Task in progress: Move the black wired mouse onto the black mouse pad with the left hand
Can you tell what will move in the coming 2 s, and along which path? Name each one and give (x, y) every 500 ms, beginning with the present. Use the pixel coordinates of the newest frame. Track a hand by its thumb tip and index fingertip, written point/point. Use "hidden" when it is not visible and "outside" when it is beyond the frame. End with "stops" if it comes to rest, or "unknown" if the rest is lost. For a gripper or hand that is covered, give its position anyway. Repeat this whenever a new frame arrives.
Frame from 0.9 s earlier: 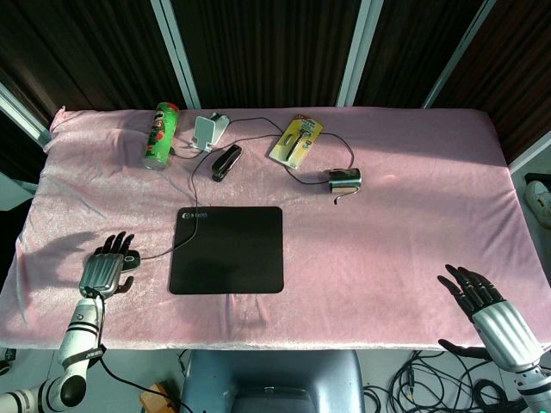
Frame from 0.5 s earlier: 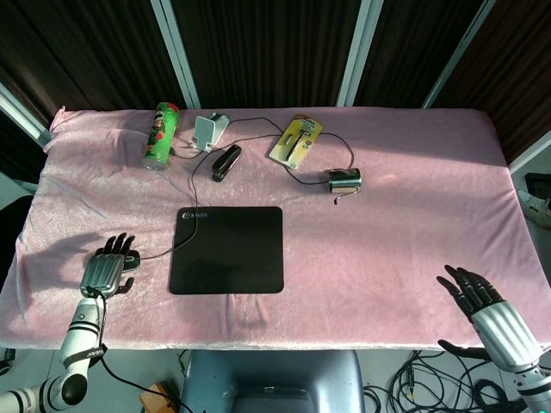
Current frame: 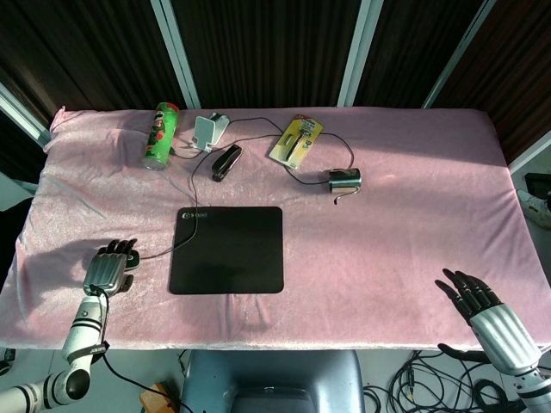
black wired mouse: (116, 261) (120, 256) (172, 257) (210, 260) (209, 270)
left hand: (130, 275)/(136, 240) (135, 266)/(138, 242) (186, 266)/(190, 244) (223, 269)/(228, 244) (220, 281)/(228, 240)

